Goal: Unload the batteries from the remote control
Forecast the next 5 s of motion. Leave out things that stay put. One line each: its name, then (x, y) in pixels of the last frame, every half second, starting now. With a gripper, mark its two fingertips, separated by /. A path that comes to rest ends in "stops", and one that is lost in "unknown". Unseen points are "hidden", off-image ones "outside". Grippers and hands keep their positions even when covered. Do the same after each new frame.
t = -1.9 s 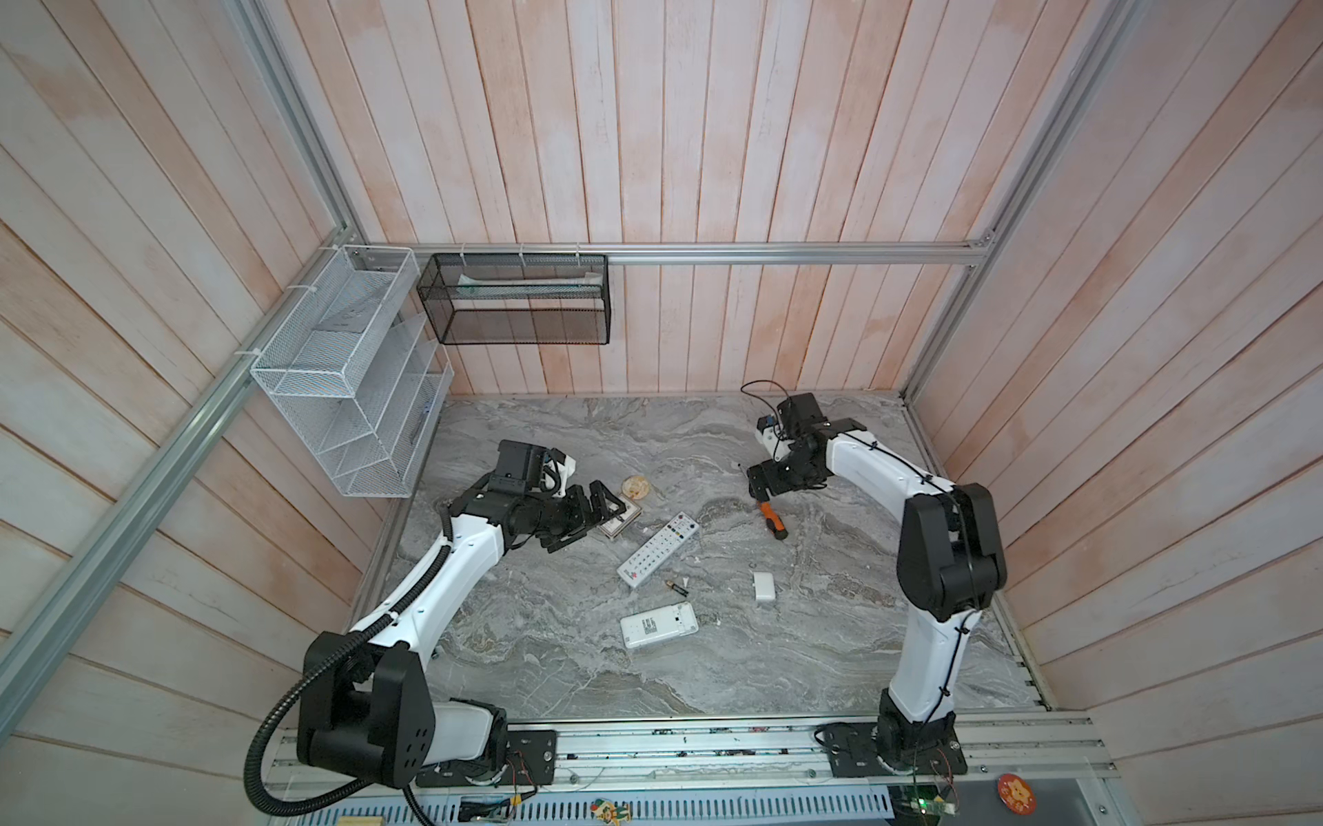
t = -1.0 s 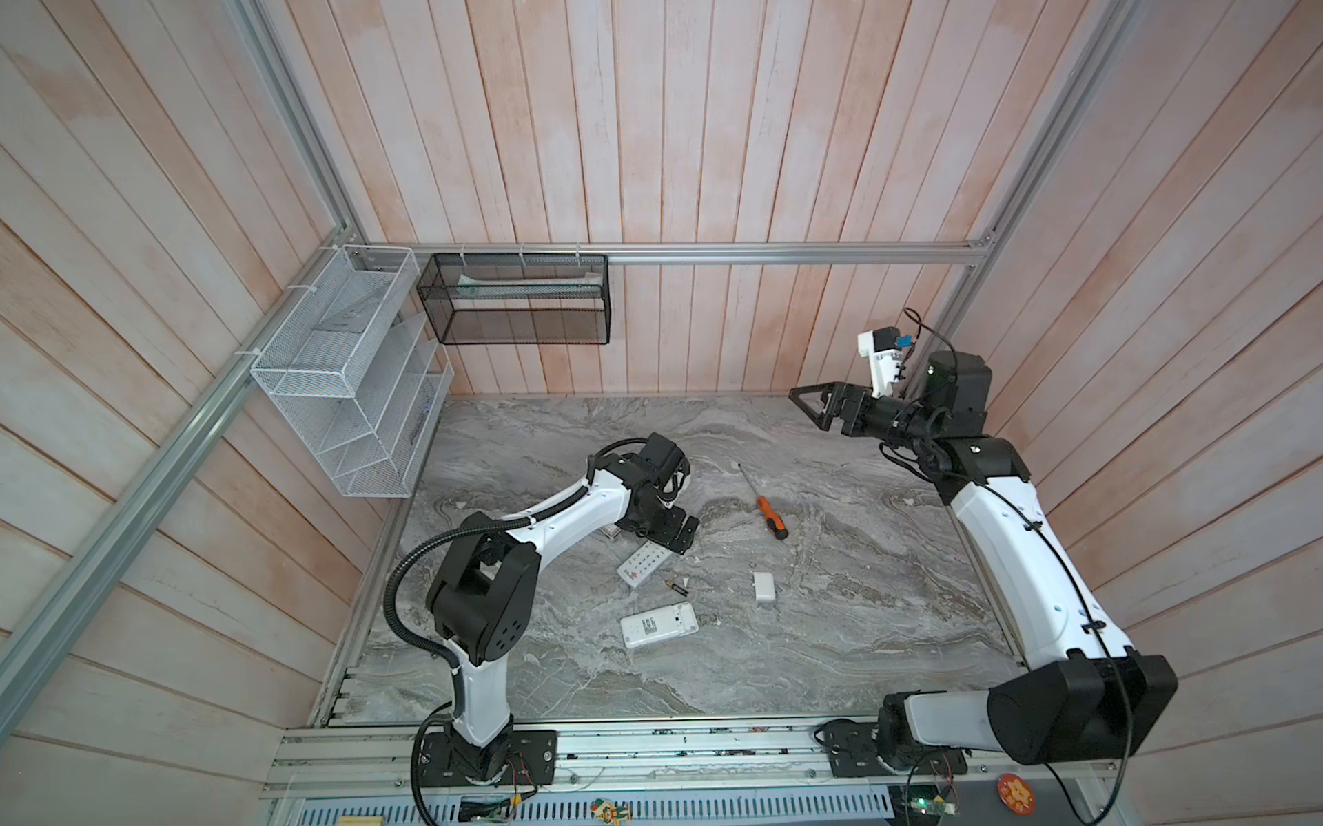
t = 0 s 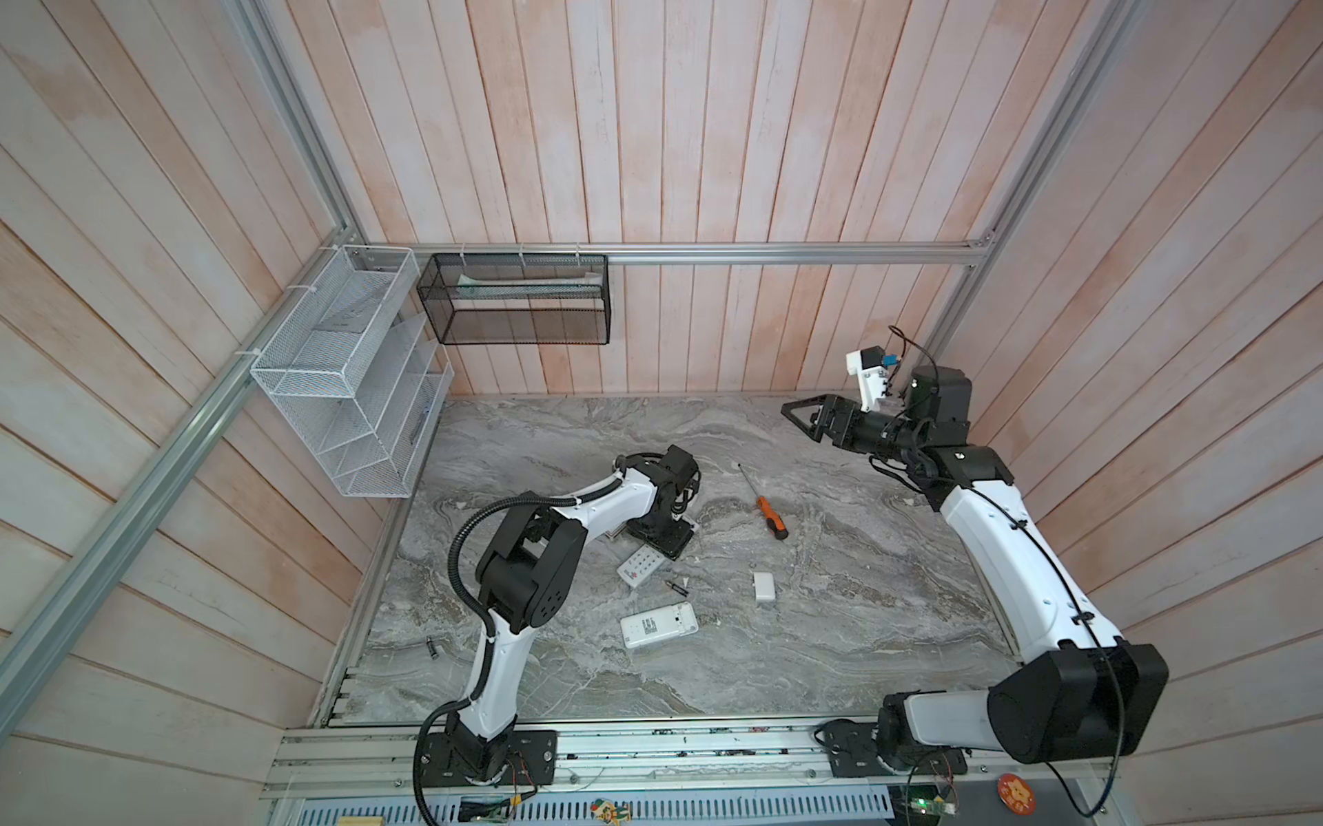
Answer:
long white remote control: (657, 549) (657, 546) (651, 526) (642, 494) (648, 476) (654, 475) (658, 475) (661, 475) (664, 475) (672, 485) (679, 519)
robot's left gripper: (652, 540)/(679, 556) (656, 542)/(675, 553) (646, 506)/(668, 512) (638, 493)/(648, 482) (652, 471)/(654, 460) (658, 471)/(658, 461) (664, 471)/(663, 461) (668, 468)/(667, 459) (668, 471)/(668, 461) (638, 472)/(640, 460) (638, 509)/(645, 495)
robot's right gripper: (784, 408)/(810, 418) (775, 409)/(802, 416) (756, 407)/(781, 409) (718, 421)/(743, 418) (680, 460)/(702, 451) (661, 443)/(674, 439) (657, 434)/(664, 435) (652, 440)/(656, 443) (651, 443)/(656, 444) (660, 461)/(674, 452) (659, 518)/(673, 502)

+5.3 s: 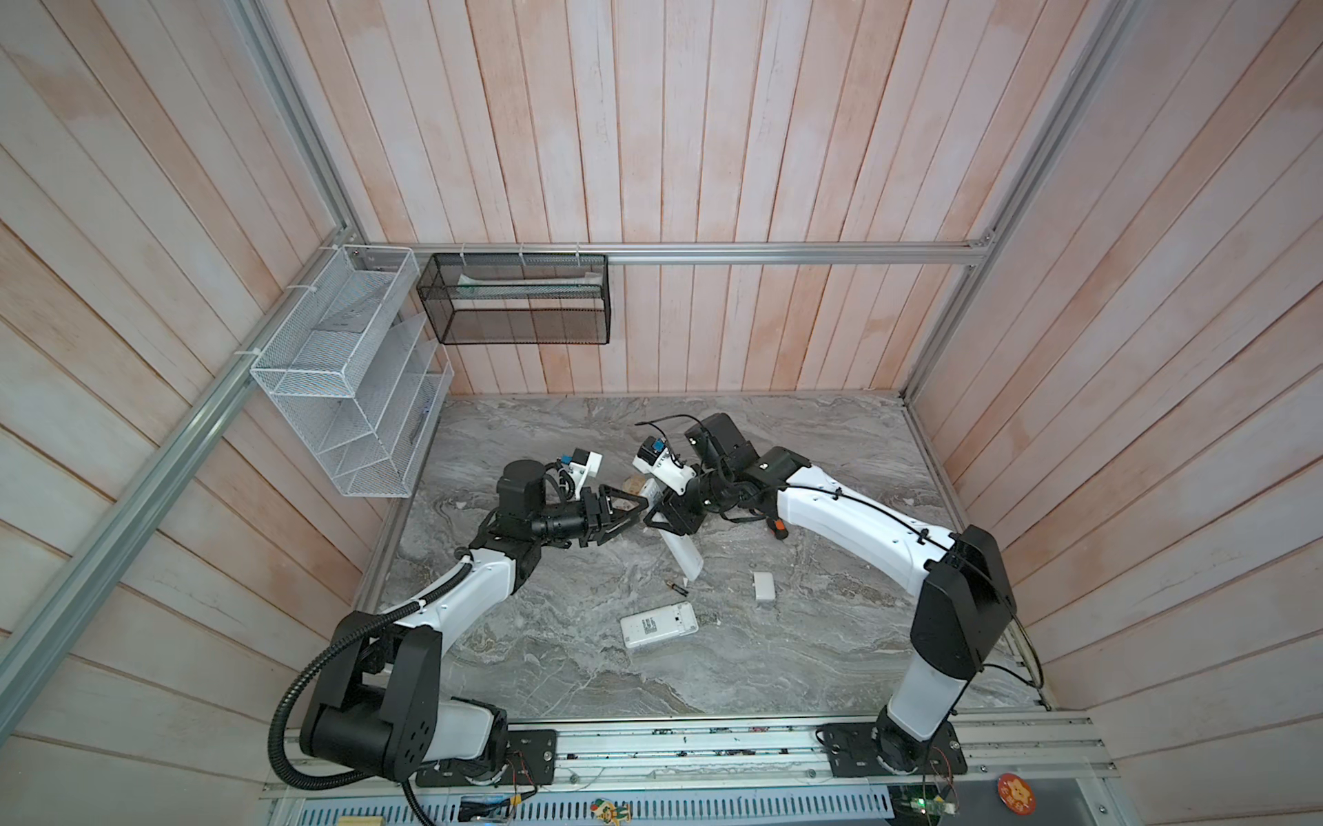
small white battery cover: (688, 558) (678, 572) (680, 567) (682, 562) (679, 562) (682, 549) (681, 539) (682, 529) (680, 543) stops
robot's right gripper: (646, 521)/(658, 504) (633, 539)/(643, 521) (634, 537)/(645, 519) (676, 484)/(700, 473) (689, 542)/(713, 530) (674, 557)/(690, 525) (670, 553)/(678, 534) (678, 544)/(685, 521) (676, 558)/(680, 533) (676, 562)/(680, 537) (676, 557)/(685, 520)

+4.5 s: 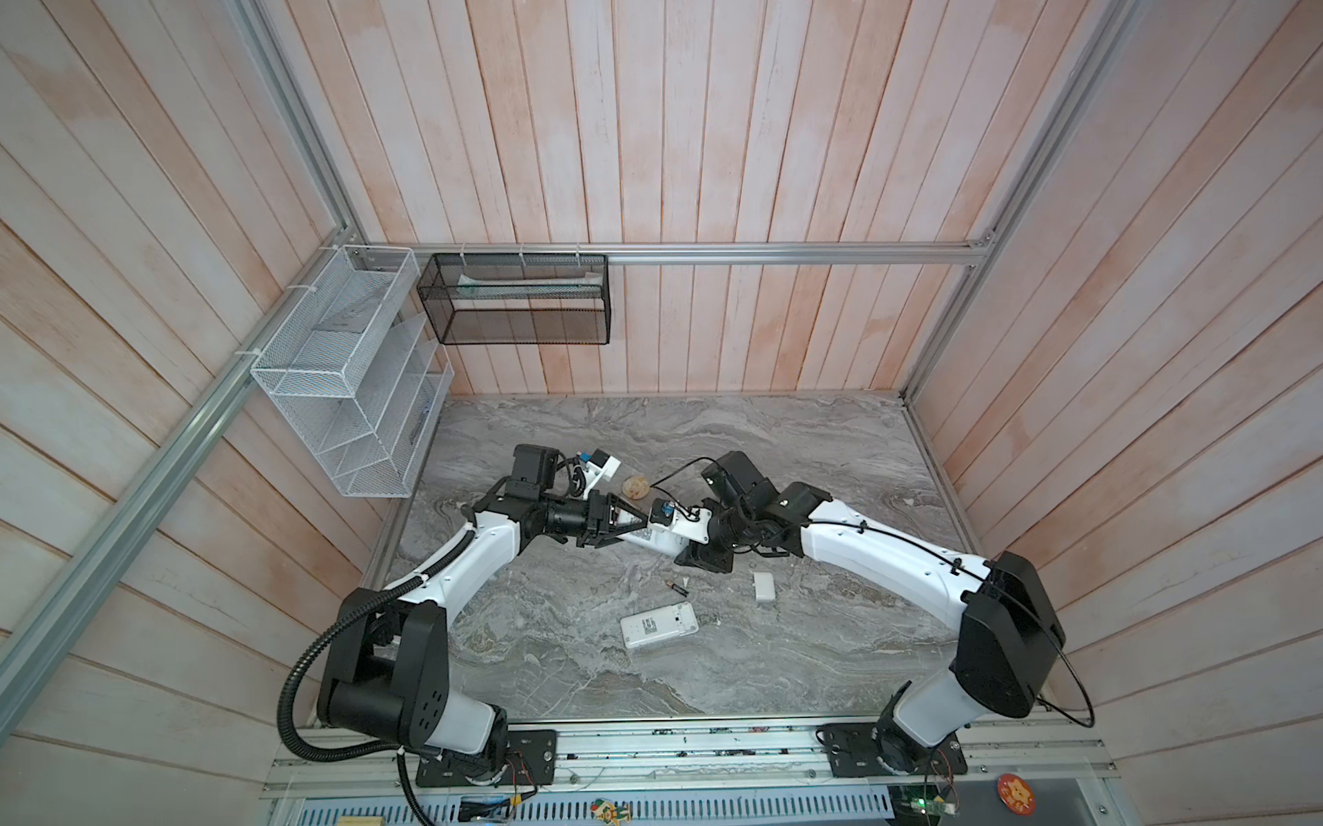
robot's right gripper: (676, 562)/(680, 537) (676, 557)/(685, 520) (728, 449)/(766, 447) (687, 534)/(720, 549) (671, 548)/(699, 560) stops

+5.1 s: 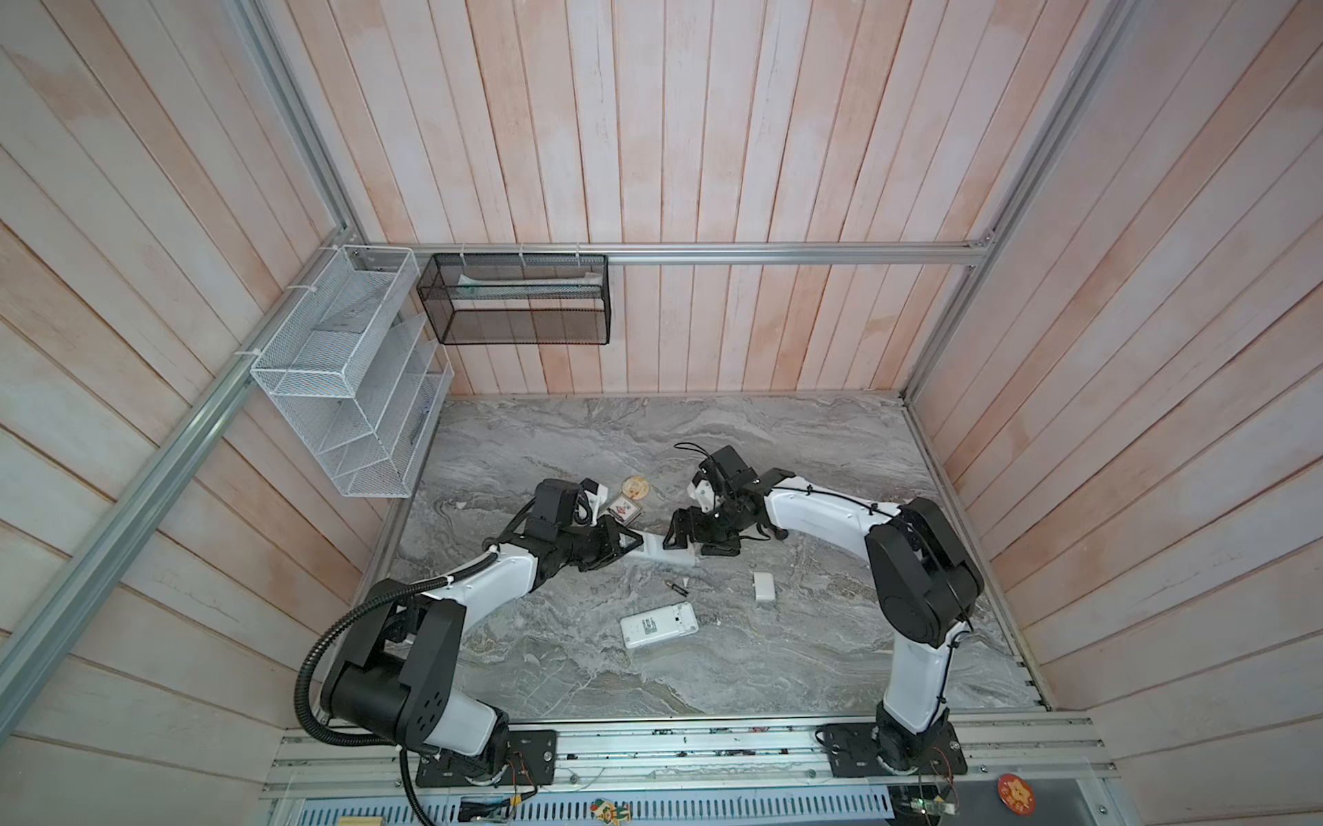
small white battery cover: (678, 553) (678, 549) (701, 553) (726, 562) (736, 566) stops
orange and black screwdriver: (763, 502) (763, 502) hidden (763, 502) (763, 502) (763, 502) (763, 502) (763, 502) (743, 491) (723, 480) (699, 472)
robot's left gripper: (637, 545)/(642, 542) (644, 536)/(650, 534) (644, 529)/(652, 529) (637, 529)/(643, 528) (641, 548)/(646, 545) (634, 562)/(642, 555) (617, 570)/(636, 552) (591, 573)/(619, 547) (585, 560)/(614, 534) (594, 547)/(619, 521) (611, 508)/(628, 488)
robot's right gripper: (665, 547)/(700, 553) (674, 541)/(716, 536) (706, 549)/(751, 542) (731, 508)/(771, 520) (752, 499)/(792, 507) (753, 501)/(793, 506) (752, 511)/(793, 515) (761, 525)/(791, 525) (767, 530)/(784, 529) (763, 527)/(774, 525) (705, 513)/(714, 507)

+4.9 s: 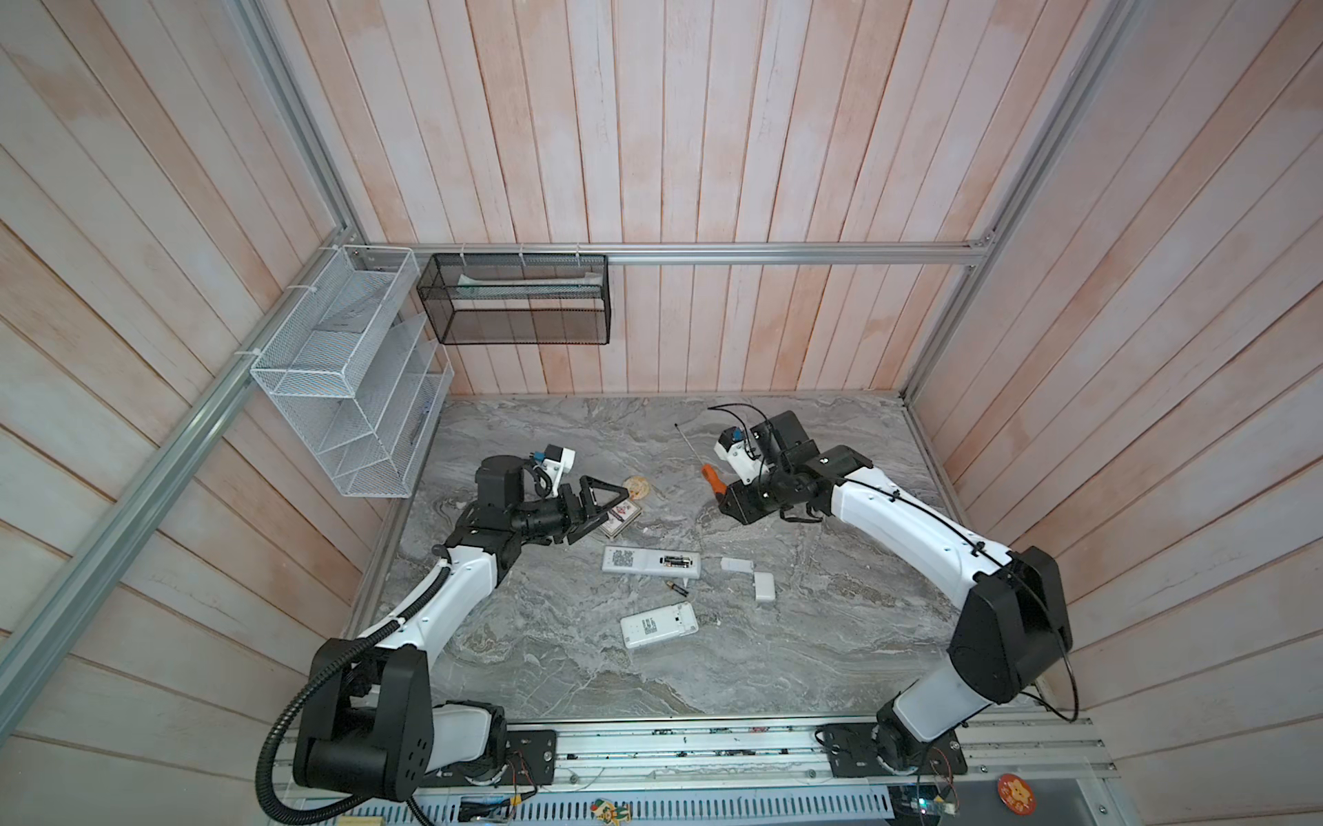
orange and black screwdriver: (707, 471) (668, 479) (645, 483) (645, 487) (643, 491) (641, 494) (648, 485) (649, 471) (649, 465) (661, 463) (709, 443)
robot's left gripper: (608, 514)/(627, 494) (616, 486)/(625, 472) (619, 464)/(622, 455) (618, 452)/(618, 450) (616, 454)/(617, 446) (616, 449)/(616, 448) (607, 453)/(607, 452) (609, 444)/(609, 443) (606, 442)/(605, 440) (607, 449)/(604, 438) (599, 491)/(617, 462)
robot's right gripper: (721, 508)/(731, 503) (670, 529)/(675, 528) (665, 528)/(668, 528) (665, 532)/(668, 532) (663, 535)/(665, 536) (661, 537)/(663, 537) (658, 496)/(676, 500) (650, 472)/(665, 477) (655, 470)/(663, 474) (659, 470)/(665, 472) (721, 456)/(728, 458)

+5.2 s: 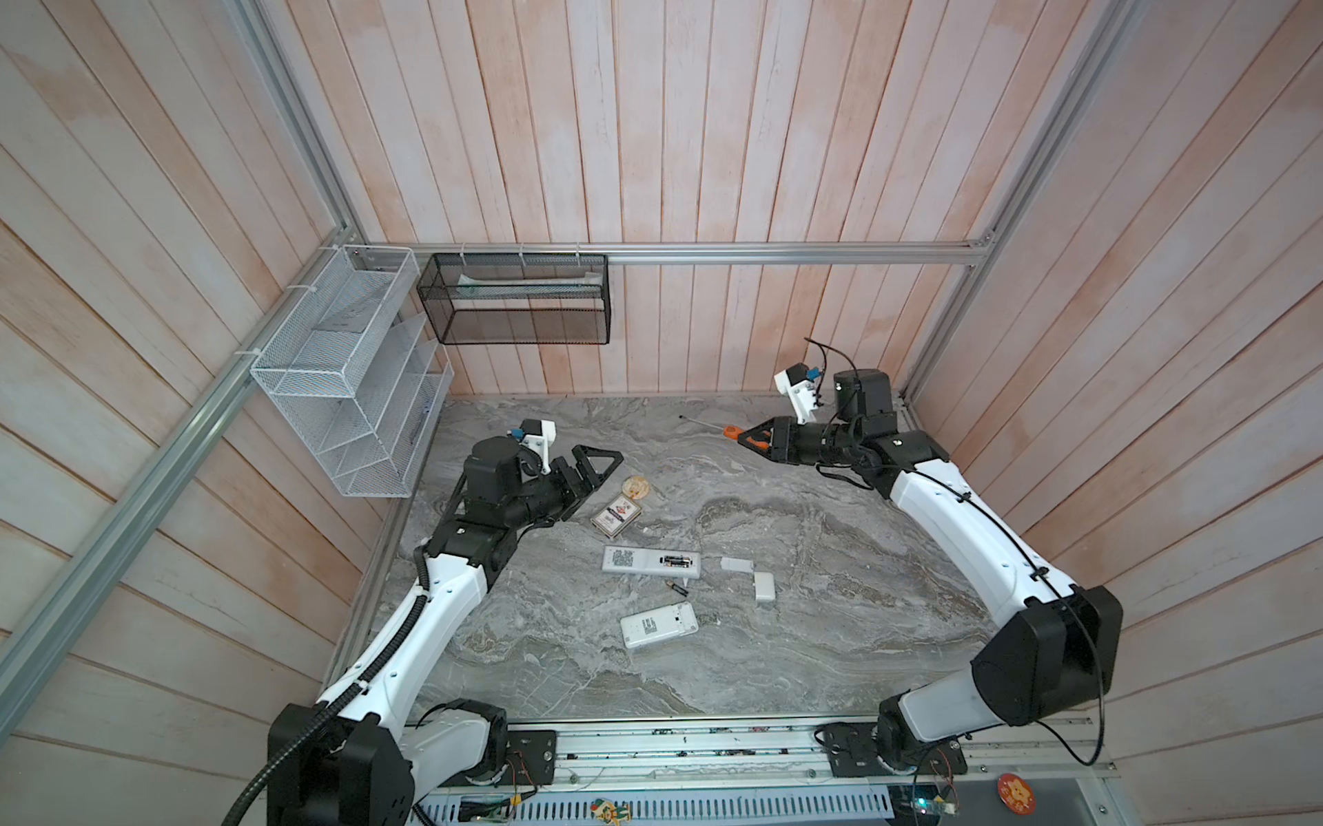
orange and black screwdriver: (732, 432) (721, 473) (737, 490) (753, 506) (758, 515) (755, 512) (754, 512) (750, 511) (744, 509) (729, 517) (717, 533)
robot's left gripper: (596, 483)/(621, 458) (609, 492)/(650, 494) (639, 549)/(665, 598) (625, 560)/(632, 608) (636, 535)/(639, 579) (634, 541)/(636, 582) (627, 547)/(630, 583) (623, 554)/(625, 581) (618, 559)/(620, 582) (619, 555)/(622, 580) (618, 568)/(621, 593)
robot's right gripper: (739, 440)/(746, 441) (731, 481)/(740, 481) (742, 508)/(751, 506) (770, 530)/(779, 528) (770, 521)/(779, 520) (766, 519)/(775, 519) (764, 516)/(772, 516) (763, 515)/(772, 515) (762, 510)/(771, 511) (734, 516)/(743, 514) (732, 550)/(742, 547)

